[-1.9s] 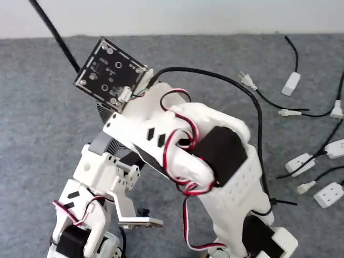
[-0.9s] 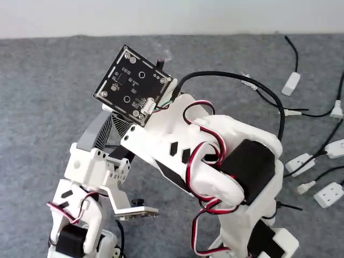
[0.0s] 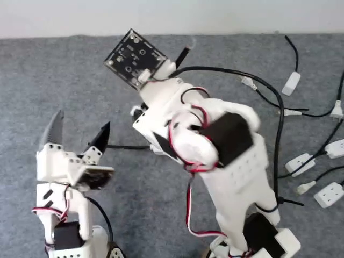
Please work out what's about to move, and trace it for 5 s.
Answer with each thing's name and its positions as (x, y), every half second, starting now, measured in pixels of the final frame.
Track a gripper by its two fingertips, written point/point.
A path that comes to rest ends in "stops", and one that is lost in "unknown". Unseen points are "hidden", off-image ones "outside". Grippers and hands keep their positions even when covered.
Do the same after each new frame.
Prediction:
white plug with black cord: (138, 111) (155, 125) (159, 140) (164, 150) (161, 146) (161, 139) (167, 138) (172, 137) (177, 135) (172, 136) (167, 137)
left gripper: (61, 110)/(110, 121) (41, 131)/(91, 128) (44, 143)/(89, 132) (39, 144)/(84, 131) (45, 149)/(87, 135) (53, 147)/(95, 136) stops
right gripper: (137, 114)/(145, 106) (153, 127)/(161, 120) (156, 141)/(165, 135) (160, 149)/(169, 143) (157, 145)/(167, 140) (157, 139)/(167, 135) (163, 137)/(173, 134) (168, 135)/(178, 132) (172, 133)/(182, 131) (167, 134)/(178, 132) (163, 135)/(173, 133)

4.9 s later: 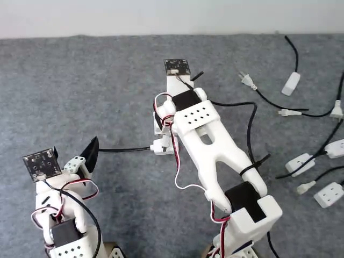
white socket block with black cord: (165, 146) (165, 144) (165, 143) (165, 143) (166, 144) (166, 144) (166, 144) (166, 144) (168, 143) (171, 141) (171, 140)
white plug with black cord: (167, 137) (170, 137) (169, 133) (168, 133) (163, 132) (165, 130) (166, 130) (167, 133) (170, 132) (171, 126) (161, 120)
left gripper: (54, 146)/(97, 136) (54, 146)/(97, 136) (54, 146)/(97, 136) (54, 146)/(97, 136) (55, 146)/(98, 136) (57, 145)/(100, 136) (58, 145)/(101, 136) (58, 145)/(101, 136) (58, 145)/(101, 136) (58, 145)/(101, 136) (72, 141)/(114, 139)
right gripper: (162, 135)/(172, 133) (166, 135)/(176, 133) (164, 131)/(175, 128) (163, 132)/(173, 128) (158, 132)/(168, 127) (160, 129)/(170, 125) (161, 128)/(170, 125) (162, 132)/(172, 128) (165, 131)/(175, 127) (167, 125)/(176, 121) (156, 120)/(166, 115)

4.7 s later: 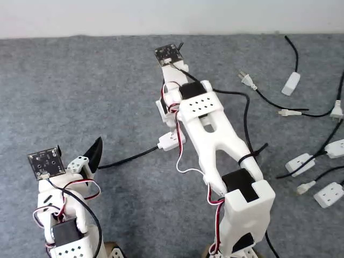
white plug with black cord: (171, 123) (153, 118) (135, 114) (117, 110) (113, 124) (108, 125) hidden hidden (113, 136) stops
left gripper: (58, 145)/(101, 136) (82, 139)/(122, 141) (106, 133)/(144, 146) (130, 127)/(166, 150) (127, 128)/(163, 150) (124, 128)/(161, 149) (123, 127)/(159, 148) (108, 126)/(146, 145) (70, 125)/(113, 136) (32, 141)/(78, 134) (14, 150)/(60, 134)
right gripper: (167, 122)/(176, 118) (149, 119)/(158, 114) (132, 117)/(140, 110) (114, 114)/(123, 106) (110, 128)/(119, 120) (109, 130)/(118, 117) (112, 133)/(125, 113) (123, 134)/(141, 112) (145, 124)/(164, 107) (131, 144)/(143, 124) (118, 152)/(127, 132)

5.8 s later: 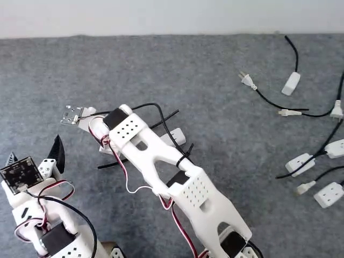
white plug with black cord: (113, 136) (113, 136) (113, 137) (112, 140) (112, 140) (107, 126) (102, 119) (99, 114) (94, 119) (91, 130) (96, 131)
left gripper: (12, 152)/(58, 134) (12, 152)/(58, 134) (14, 153)/(60, 135) (15, 154)/(60, 137) (20, 152)/(65, 137) (25, 150)/(70, 137) (31, 132)/(81, 123) (37, 110)/(94, 107) (16, 111)/(74, 106) (17, 112)/(76, 107) (23, 114)/(78, 112)
right gripper: (113, 150)/(118, 130) (113, 147)/(116, 129) (115, 145)/(115, 131) (114, 146)/(115, 135) (114, 145)/(115, 135) (109, 132)/(110, 121) (104, 125)/(106, 114) (99, 120)/(103, 109) (94, 125)/(97, 113) (91, 136)/(94, 124) (96, 137)/(99, 124)

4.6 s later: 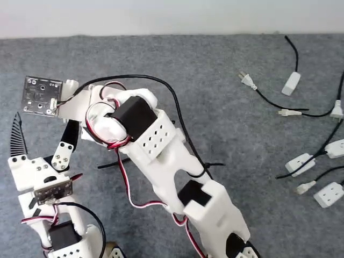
white plug with black cord: (92, 131) (97, 131) hidden hidden hidden hidden (144, 132) (156, 126) (171, 131) (170, 134) (168, 130)
left gripper: (18, 112)/(76, 107) (24, 115)/(78, 113) (32, 115)/(85, 114) (34, 117)/(86, 115) (29, 125)/(79, 116) (29, 130)/(78, 120) stops
right gripper: (92, 137)/(95, 124) (97, 137)/(100, 124) (97, 138)/(100, 125) (104, 133)/(107, 121) (125, 123)/(129, 111) (145, 132)/(145, 122) (147, 137)/(145, 126) (158, 131)/(157, 121) (173, 137)/(172, 126) (171, 138)/(171, 128) (169, 135)/(169, 125)

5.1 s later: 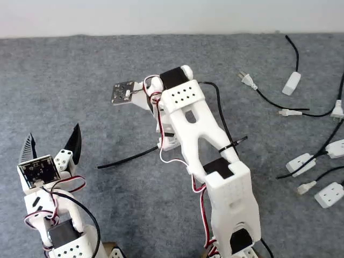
white plug with black cord: (168, 129) (166, 127) (171, 123) (173, 126) (167, 128) (169, 127) (169, 127) (171, 126) (173, 127) (182, 124) (179, 129)
right gripper: (169, 134)/(169, 124) (167, 132)/(167, 121) (173, 128)/(173, 118) (174, 131)/(174, 120) (168, 133)/(168, 123) (170, 132)/(170, 122) (170, 132)/(170, 122) (172, 131)/(172, 121) (174, 132)/(174, 122) (182, 130)/(183, 119) (180, 137)/(181, 123)

